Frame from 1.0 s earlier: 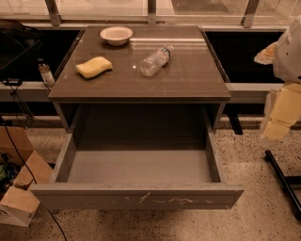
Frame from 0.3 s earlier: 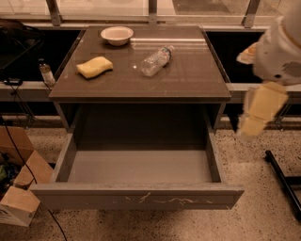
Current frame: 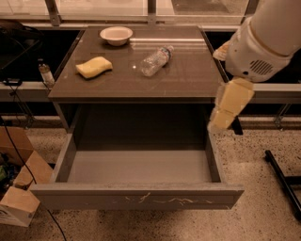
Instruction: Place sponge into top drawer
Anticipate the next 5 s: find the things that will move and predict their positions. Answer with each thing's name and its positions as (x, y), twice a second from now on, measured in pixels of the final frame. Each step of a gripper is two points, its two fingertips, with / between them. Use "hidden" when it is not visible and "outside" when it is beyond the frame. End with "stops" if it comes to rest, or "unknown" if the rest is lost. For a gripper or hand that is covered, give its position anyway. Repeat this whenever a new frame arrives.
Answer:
robot gripper with yellow fingers: (214, 130)/(214, 56) (178, 112)/(182, 46) (149, 91)/(154, 37) (137, 93)/(143, 43) (125, 95)/(132, 48) (105, 88)/(115, 50) (93, 86)/(106, 51) (88, 85)/(101, 53) (89, 85)/(99, 57) (91, 81)/(96, 62) (96, 81)/(99, 62)

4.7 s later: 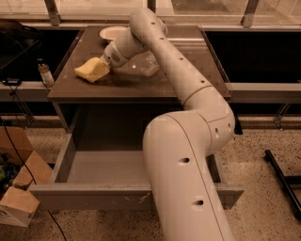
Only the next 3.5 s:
yellow sponge: (91, 69) (96, 69) (105, 81) (114, 106) (117, 145) (117, 158) (117, 171) (118, 142)
robot gripper with yellow fingers: (91, 80)/(95, 63) (98, 81)/(101, 62) (110, 96)/(109, 70) (122, 122)/(116, 92) (127, 160)/(119, 129) (123, 173)/(119, 146) (119, 187)/(119, 163) (114, 157)/(117, 135)

